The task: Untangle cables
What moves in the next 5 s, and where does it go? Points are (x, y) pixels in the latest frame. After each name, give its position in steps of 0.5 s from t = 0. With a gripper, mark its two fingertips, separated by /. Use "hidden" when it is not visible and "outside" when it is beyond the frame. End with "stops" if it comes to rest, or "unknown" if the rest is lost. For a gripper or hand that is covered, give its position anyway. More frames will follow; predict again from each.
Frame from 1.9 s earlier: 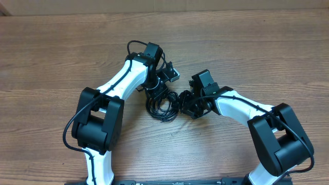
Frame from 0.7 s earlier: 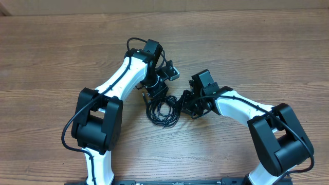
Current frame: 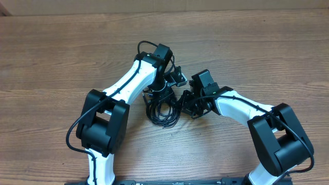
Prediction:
robot's left gripper: (164, 93)/(168, 100) (153, 86)/(160, 94) (158, 92)/(164, 99) (165, 95)/(170, 103) (168, 97)/(173, 105) (170, 93)/(174, 99) (172, 97)/(175, 102) (175, 100)/(175, 101) (174, 99)/(176, 102) (174, 102)/(174, 102) (166, 95)/(166, 95)

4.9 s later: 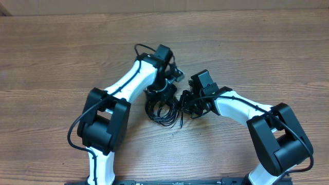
coiled black cable bundle: (162, 110) (162, 104) (161, 104) (158, 105) (158, 105) (158, 105) (158, 104) (158, 105) (158, 109) stops
robot's left gripper: (168, 97)/(168, 97) (167, 85)/(167, 85) (164, 84)/(166, 85) (159, 83)/(164, 85) (158, 89)/(163, 91) (158, 92)/(163, 94) (160, 89)/(163, 91) (163, 91)/(163, 92) (163, 97)/(163, 97) (167, 93)/(167, 93) (162, 88)/(166, 91)
robot's right gripper: (177, 108)/(177, 108) (176, 107)/(176, 107) (174, 104)/(179, 107) (168, 101)/(179, 105) (168, 99)/(178, 102) (167, 101)/(176, 104) (167, 101)/(176, 104) (168, 101)/(176, 104) (170, 99)/(177, 101) (170, 95)/(178, 98) (173, 99)/(181, 103)

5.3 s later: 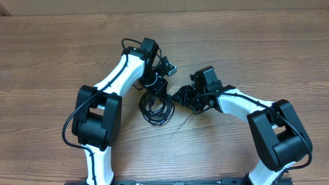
coiled black cable bundle: (157, 108) (159, 110) (161, 113) (163, 113) (161, 111) (160, 112) (157, 112) (157, 112) (157, 112) (157, 112) (160, 107)
robot's left gripper: (162, 92)/(165, 94) (165, 98)/(165, 98) (166, 99)/(166, 99) (168, 98)/(168, 98) (167, 96)/(167, 96) (169, 95)/(170, 95) (165, 90)/(166, 91) (167, 96)/(170, 98) (163, 96)/(166, 99) (164, 102)/(164, 102) (164, 92)/(164, 92)
robot's right gripper: (173, 99)/(181, 103) (173, 99)/(182, 103) (172, 99)/(182, 104) (172, 98)/(182, 104) (171, 95)/(181, 101) (170, 97)/(180, 103) (170, 99)/(180, 105) (170, 103)/(182, 111) stops

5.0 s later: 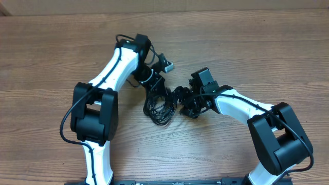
coiled black cable bundle: (160, 107) (162, 104) (164, 102) stops
robot's left gripper: (164, 92)/(164, 92) (167, 92)/(167, 92) (167, 91)/(167, 91) (170, 92)/(170, 92) (163, 79)/(167, 82) (164, 79)/(169, 82) (164, 76)/(168, 79) (163, 78)/(168, 81) stops
robot's right gripper: (168, 102)/(181, 112) (168, 96)/(180, 105) (168, 91)/(180, 100) (172, 90)/(183, 97) (174, 88)/(183, 94) (174, 87)/(183, 94) (172, 88)/(182, 94) stops

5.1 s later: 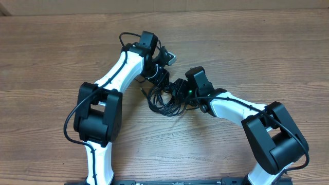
coiled black cable bundle: (164, 100) (164, 100) (164, 100) (163, 101) (163, 103) (160, 103) (154, 102) stops
robot's left gripper: (162, 79)/(168, 83) (164, 80)/(167, 83) (164, 81)/(167, 83) (165, 83)/(165, 83) (166, 85)/(166, 85) (167, 85)/(167, 85) (168, 82)/(168, 82) (159, 81)/(162, 84) (160, 82)/(162, 84) (159, 86)/(161, 87) (159, 88)/(159, 88)

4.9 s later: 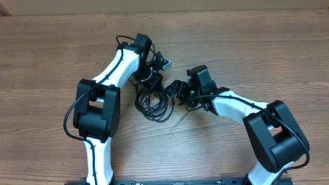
coiled black cable bundle: (153, 104) (158, 103) (163, 101) (164, 99) (165, 96) stops
robot's left gripper: (159, 87)/(160, 88) (162, 86)/(162, 86) (166, 84)/(166, 84) (168, 84)/(168, 84) (159, 73)/(160, 73) (156, 69)/(160, 71) (160, 76)/(166, 79) (160, 81)/(165, 83) (162, 76)/(167, 78) stops
robot's right gripper: (166, 92)/(179, 98) (166, 91)/(179, 97) (166, 89)/(179, 95) (167, 88)/(179, 93) (169, 83)/(181, 88) (173, 82)/(183, 88) stops

